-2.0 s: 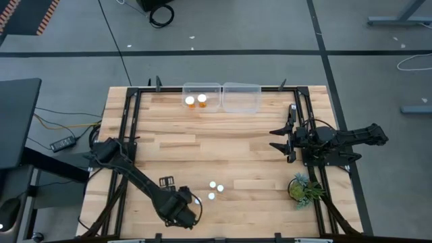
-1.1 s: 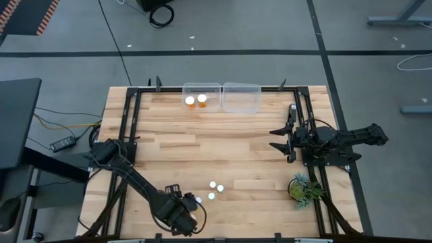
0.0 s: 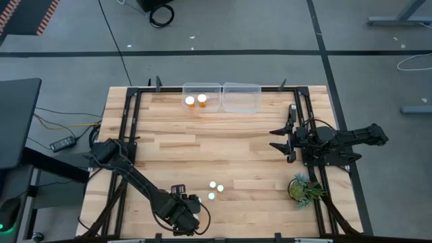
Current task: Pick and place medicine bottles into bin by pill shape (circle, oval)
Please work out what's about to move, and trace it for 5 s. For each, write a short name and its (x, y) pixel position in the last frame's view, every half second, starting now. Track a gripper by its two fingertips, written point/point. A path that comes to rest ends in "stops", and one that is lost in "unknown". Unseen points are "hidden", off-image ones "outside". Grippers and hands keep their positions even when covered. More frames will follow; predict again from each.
robot's left gripper: (185, 205)/(186, 216) (183, 203)/(184, 213) (184, 189)/(184, 199) (189, 172)/(188, 182) (193, 159)/(192, 169) (201, 138)/(200, 147) (202, 113)/(202, 121) (202, 97)/(204, 105) (211, 81)/(214, 89) (212, 86)/(215, 94) (212, 90)/(215, 97)

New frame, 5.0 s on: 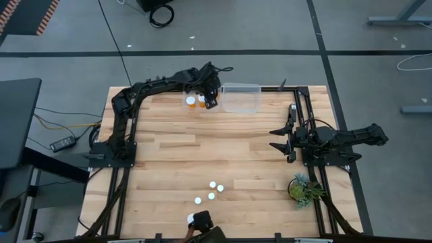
robot's left gripper: (212, 90)/(215, 97) (211, 94)/(214, 101) (208, 94)/(212, 100) (209, 92)/(213, 99) (209, 93)/(213, 100) (209, 95)/(213, 102) (208, 94)/(213, 103) (210, 90)/(214, 99) (207, 110)/(210, 120) (207, 141)/(207, 153) (210, 155)/(209, 166)

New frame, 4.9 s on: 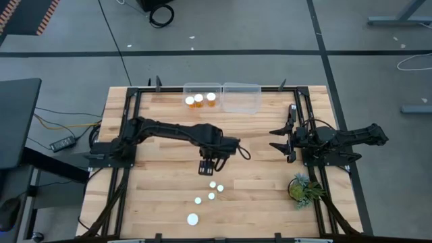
robot's left gripper: (211, 153)/(209, 164) (199, 168)/(197, 177) (185, 179)/(184, 188) (186, 188)/(186, 196) (194, 193)/(193, 206) (198, 194)/(198, 206) (200, 194)/(199, 205) (200, 195)/(199, 203) (197, 192)/(196, 198) (204, 177)/(202, 183) (213, 152)/(212, 158)

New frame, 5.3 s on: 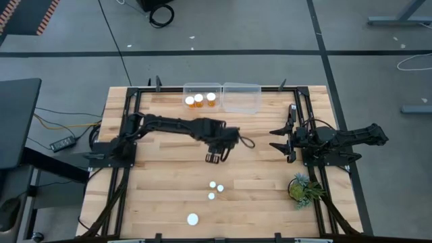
robot's left gripper: (221, 142)/(220, 148) (236, 119)/(236, 125) (242, 92)/(243, 97) (251, 77)/(252, 83) (257, 78)/(259, 84) (246, 84)/(248, 89) (253, 83)/(255, 87) (242, 92)/(244, 96) (232, 96)/(234, 101) (228, 99)/(229, 103) (228, 100)/(229, 104)

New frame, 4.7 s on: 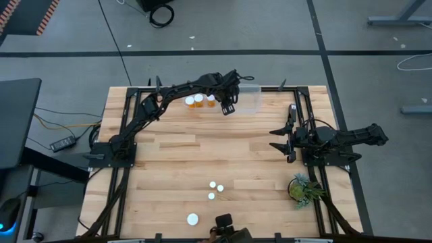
robot's left gripper: (228, 99)/(229, 104) (229, 99)/(230, 104) (229, 99)/(230, 104) (231, 96)/(233, 103) (243, 109)/(241, 116) (245, 112)/(243, 119) (251, 109)/(249, 116) (251, 108)/(250, 114) (251, 109)/(250, 113) (251, 112)/(251, 114) (252, 114)/(252, 114)

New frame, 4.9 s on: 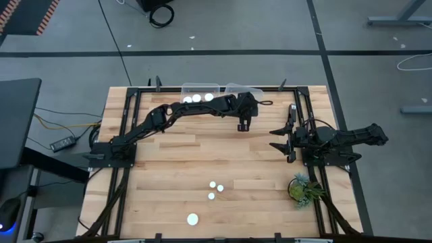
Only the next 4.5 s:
robot's left gripper: (252, 113)/(252, 114) (252, 113)/(252, 114) (254, 112)/(254, 113) (254, 111)/(254, 111) (254, 109)/(254, 109) (253, 106)/(253, 107) (253, 105)/(253, 108) (239, 116)/(239, 119) (221, 134)/(221, 135) (210, 147)/(210, 148)

